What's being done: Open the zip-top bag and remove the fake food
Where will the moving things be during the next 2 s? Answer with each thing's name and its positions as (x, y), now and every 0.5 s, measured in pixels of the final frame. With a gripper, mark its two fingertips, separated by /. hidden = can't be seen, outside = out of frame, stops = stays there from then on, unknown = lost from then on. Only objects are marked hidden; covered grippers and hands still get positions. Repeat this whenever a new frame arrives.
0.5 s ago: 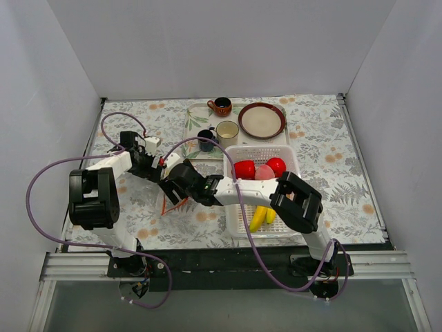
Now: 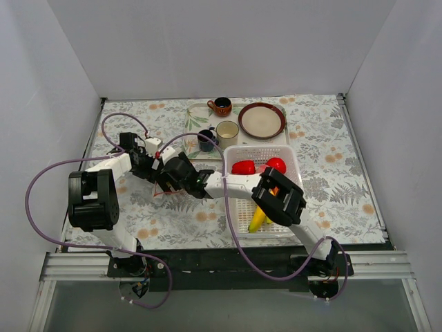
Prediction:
yellow fake pear: hidden hidden (184, 175) (219, 186) (241, 209)
robot's left gripper: (141, 172)/(160, 181) (142, 173)/(160, 182) (141, 173)/(160, 182) (141, 170)/(161, 177) (142, 148)/(163, 151)
robot's right gripper: (165, 183)/(182, 170) (171, 185)/(179, 177) (184, 187)/(195, 178) (233, 181)/(251, 174) (253, 181)/(279, 176)

